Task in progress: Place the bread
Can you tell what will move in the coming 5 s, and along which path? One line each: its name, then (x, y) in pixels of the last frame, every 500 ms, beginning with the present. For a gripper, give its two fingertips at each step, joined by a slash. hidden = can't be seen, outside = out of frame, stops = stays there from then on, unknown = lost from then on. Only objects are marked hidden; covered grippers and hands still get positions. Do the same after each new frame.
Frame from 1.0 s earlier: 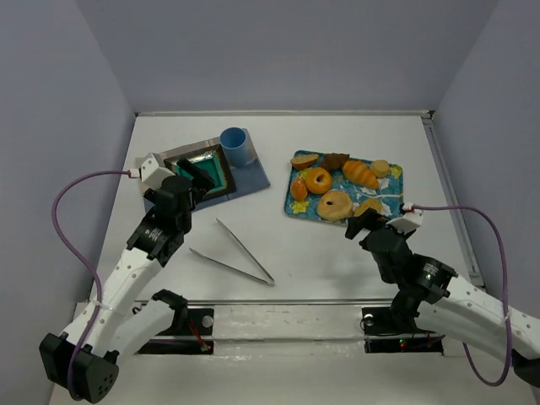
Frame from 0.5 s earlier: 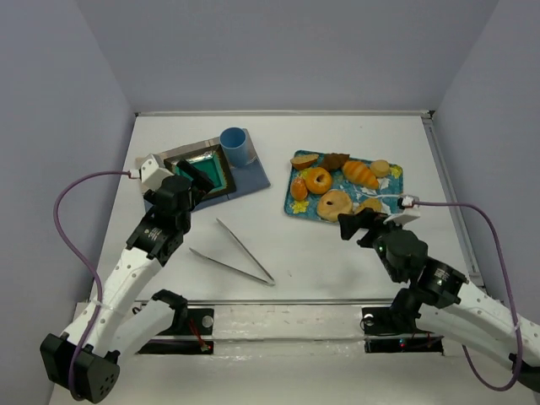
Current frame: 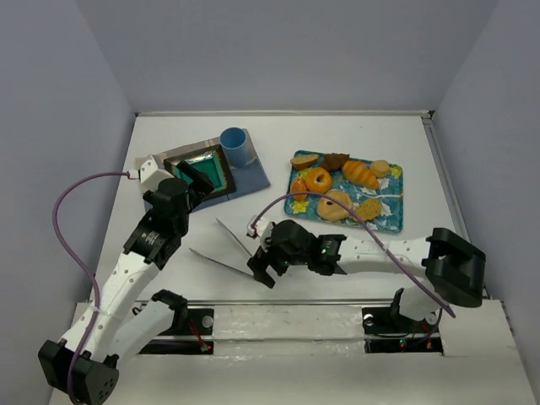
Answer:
metal tongs: (237, 257) (237, 257) (239, 256) (249, 250) (305, 198) (325, 200) (320, 200) (318, 201) (321, 197) (286, 187) (233, 190)
orange ring-shaped bread: (318, 181) (318, 181) (318, 181) (318, 181) (318, 181) (318, 181) hidden hidden (317, 174) (267, 163) (201, 173)
robot's right gripper: (254, 275)/(267, 250) (243, 278)/(255, 252) (237, 273)/(250, 250) (251, 258)/(257, 252) (300, 203)/(308, 201) (314, 206)/(329, 205) (312, 200)/(327, 199) (311, 202)/(321, 202) (318, 195)/(327, 196) (285, 195)/(292, 191) (223, 194)/(228, 188)

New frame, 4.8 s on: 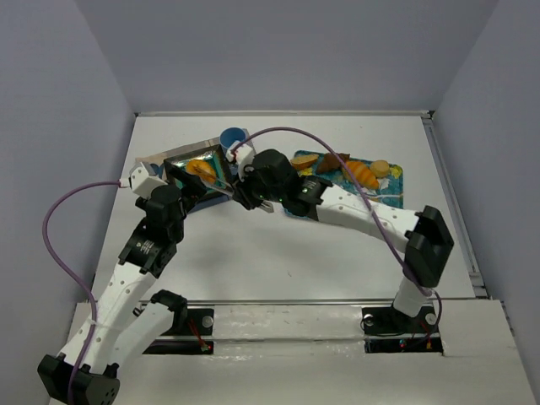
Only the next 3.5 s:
metal tongs: (235, 191) (229, 189) (227, 188) (265, 194) (282, 215) (278, 232) (276, 243) (275, 250)
robot's right gripper: (234, 195)/(239, 189) (226, 197)/(232, 191) (222, 198)/(233, 185) (257, 195)/(271, 185) (283, 223)/(297, 214) (268, 252)/(289, 236) (278, 222)/(304, 210) unknown

